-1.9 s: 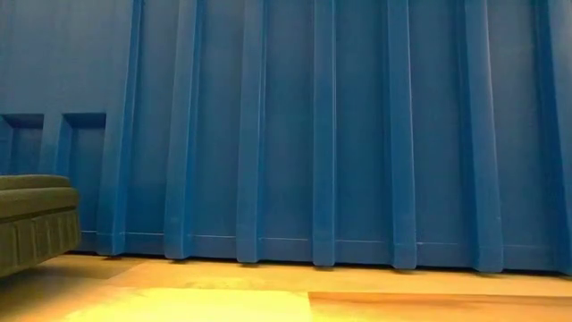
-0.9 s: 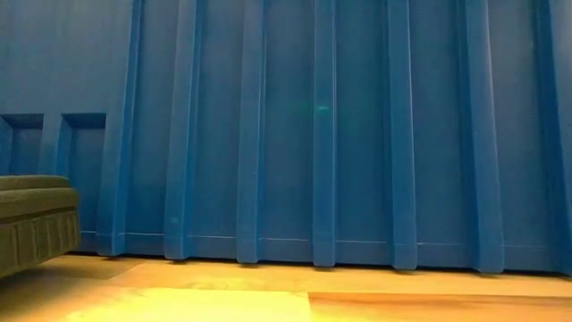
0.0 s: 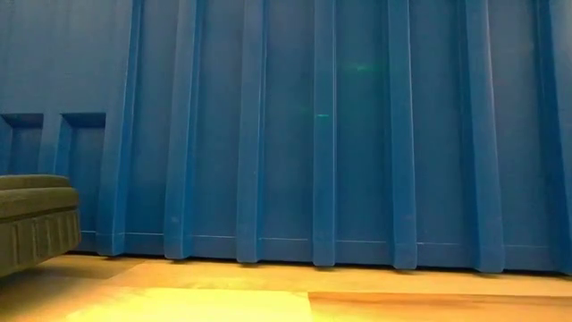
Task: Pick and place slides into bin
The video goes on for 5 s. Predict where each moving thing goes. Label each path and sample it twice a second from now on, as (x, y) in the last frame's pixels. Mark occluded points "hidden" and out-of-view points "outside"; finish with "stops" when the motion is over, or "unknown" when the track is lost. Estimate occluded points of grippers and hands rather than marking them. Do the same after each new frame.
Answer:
blue ribbed plastic bin: (291, 131) (291, 131) (296, 131) (302, 131) stops

